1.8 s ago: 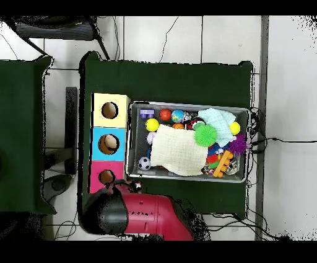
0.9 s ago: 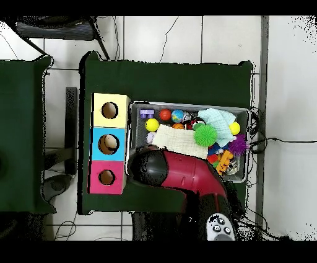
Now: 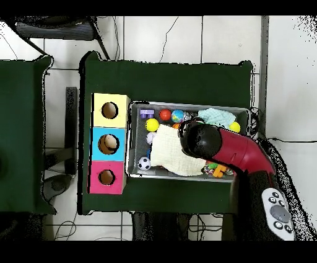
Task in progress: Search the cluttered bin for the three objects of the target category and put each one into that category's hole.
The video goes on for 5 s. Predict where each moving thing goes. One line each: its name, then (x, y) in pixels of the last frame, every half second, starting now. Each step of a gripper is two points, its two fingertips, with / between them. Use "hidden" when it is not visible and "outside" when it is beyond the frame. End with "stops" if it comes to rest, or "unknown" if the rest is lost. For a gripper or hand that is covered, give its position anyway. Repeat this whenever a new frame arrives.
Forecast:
light blue cloth: (217, 127) (217, 127) (217, 127) (217, 127) (217, 127) (217, 127) (216, 126) (212, 127) (206, 130) (194, 135) (179, 142)
green spiky ball: (206, 135) (206, 135) (206, 135) (206, 135) (206, 134) (206, 133) (204, 135) (201, 139) (193, 140) (181, 145) (166, 151)
gripper: (189, 128)/(189, 141) (203, 127)/(203, 141) (212, 127)/(212, 141) (213, 127)/(213, 141) (213, 128)/(213, 140) (213, 132)/(213, 137) (212, 134)/(212, 138) (208, 139)/(208, 142) (201, 142)/(201, 146) (190, 147)/(190, 150) (175, 152)/(175, 156)

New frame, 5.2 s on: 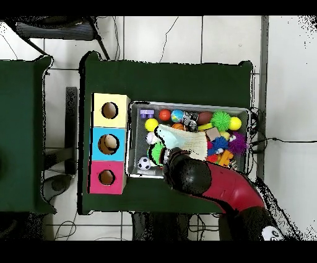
light blue cloth: (172, 144) (165, 147) (160, 148) (156, 147) (156, 147) (156, 147) (156, 147) (157, 147) (155, 147) stops
green spiky ball: (160, 153) (154, 155) (147, 152) (141, 148) stops
gripper: (168, 154)/(168, 157) (162, 155)/(162, 158) (160, 150)/(160, 159) (166, 141)/(166, 154) (178, 133)/(178, 147) (187, 137)/(187, 151) (192, 142)/(192, 155) (195, 147)/(195, 153) (194, 149)/(194, 152) (190, 149)/(190, 152) (182, 150)/(182, 153)

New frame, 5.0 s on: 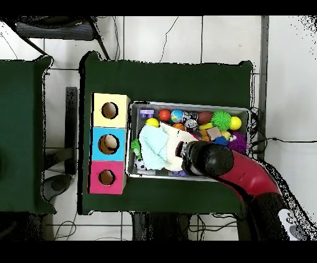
cream cloth: (173, 149) (163, 151) (156, 153) (152, 155) (150, 156) stops
gripper: (182, 150)/(182, 153) (161, 156)/(162, 159) (146, 162)/(147, 165) (142, 161)/(144, 166) (140, 158)/(143, 169) (148, 148)/(151, 161) (159, 137)/(162, 150) (170, 129)/(172, 142) (186, 122)/(188, 135) (199, 118)/(201, 131) (206, 121)/(209, 134)

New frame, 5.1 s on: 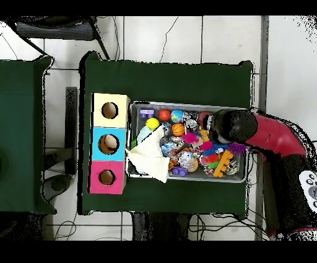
small metal can: (191, 125) (191, 125) (190, 127) (194, 126) (194, 127) (191, 126) (191, 126) (191, 126) (190, 127) (198, 130) (198, 125)
gripper: (208, 121)/(210, 134) (207, 124)/(210, 137) (207, 125)/(209, 138) (210, 125)/(212, 138) (210, 127)/(212, 140) (209, 128)/(211, 141) (208, 128)/(211, 141) (207, 128)/(210, 141) (206, 129)/(209, 142) (202, 133)/(205, 146) (200, 134)/(203, 147)

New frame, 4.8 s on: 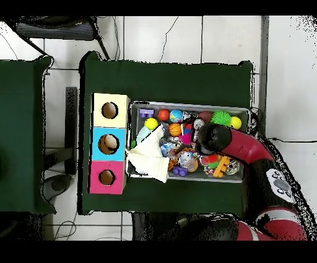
gripper: (201, 134)/(204, 148) (198, 132)/(201, 146) (200, 129)/(203, 142) (199, 127)/(202, 141) (198, 127)/(201, 140) (198, 127)/(201, 140) (199, 127)/(201, 140) (200, 128)/(203, 141) (202, 130)/(205, 143) (204, 131)/(207, 144) (206, 131)/(209, 144)

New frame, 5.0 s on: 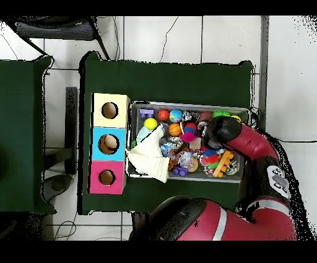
gripper: (206, 131)/(209, 144) (207, 131)/(210, 144) (207, 131)/(210, 144) (205, 131)/(208, 145) (205, 132)/(208, 144) (207, 133)/(209, 143) (205, 135)/(208, 144) (200, 141)/(203, 149) (194, 147)/(197, 155) (186, 153)/(189, 160) (176, 159)/(179, 167)

